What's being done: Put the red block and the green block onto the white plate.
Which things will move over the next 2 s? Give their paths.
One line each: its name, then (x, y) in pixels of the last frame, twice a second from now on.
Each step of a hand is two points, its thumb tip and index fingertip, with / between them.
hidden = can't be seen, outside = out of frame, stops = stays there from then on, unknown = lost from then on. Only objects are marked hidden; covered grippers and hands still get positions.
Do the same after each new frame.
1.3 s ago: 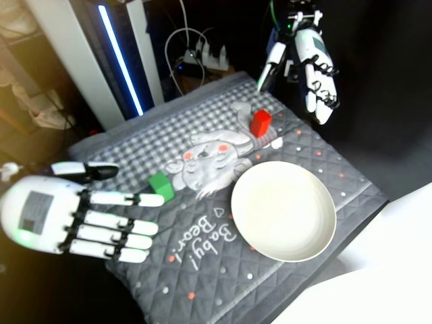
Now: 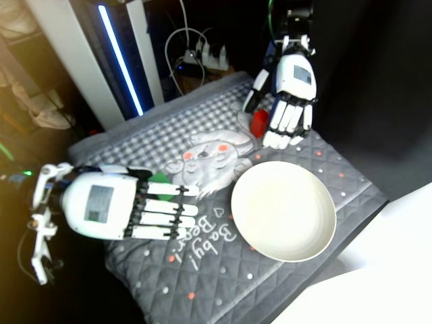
red block: (261, 124) (268, 135) (276, 146) (274, 170) (268, 184)
green block: (161, 187) (193, 184) (224, 182) (249, 195) (259, 205)
left robot hand: (153, 174)/(198, 191) (188, 172)/(222, 189) (223, 170)/(247, 187) (235, 179)/(284, 195) (185, 161)/(249, 170)
right robot hand: (246, 113)/(267, 145) (256, 127)/(275, 153) (265, 140)/(284, 161) (261, 156)/(291, 185) (252, 114)/(296, 134)

